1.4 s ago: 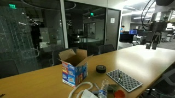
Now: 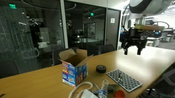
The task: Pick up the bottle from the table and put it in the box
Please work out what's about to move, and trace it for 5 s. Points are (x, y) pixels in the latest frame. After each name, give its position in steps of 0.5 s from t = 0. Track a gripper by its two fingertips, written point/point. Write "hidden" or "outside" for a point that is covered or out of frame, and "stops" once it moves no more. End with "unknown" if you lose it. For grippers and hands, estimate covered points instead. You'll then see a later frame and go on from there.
clear plastic water bottle: (103, 91) (103, 91) (103, 91) (103, 91) (103, 92) (106, 93) (106, 86) (106, 65) (95, 57) (85, 50) (77, 47)
gripper: (138, 55)/(126, 55) (118, 61)/(106, 59) (116, 75)/(104, 72) (112, 84)/(101, 81) (111, 93)/(100, 89) (109, 95)/(102, 93) (108, 88)/(103, 87) (109, 63)/(104, 63) (99, 43)/(95, 42) (86, 44)/(82, 42) (78, 48)/(75, 46)

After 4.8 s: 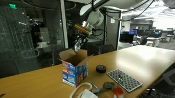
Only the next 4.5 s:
clear plastic water bottle: (78, 45) (75, 50) (76, 55) hidden hidden hidden hidden hidden hidden hidden
gripper: (80, 46)/(77, 44) (77, 52)/(74, 50) (78, 57)/(73, 55) (80, 58)/(72, 55) (95, 47)/(85, 47) (108, 40)/(98, 41) (118, 43)/(108, 45) (134, 46)/(121, 47) (142, 48)/(128, 48) (142, 48)/(128, 48)

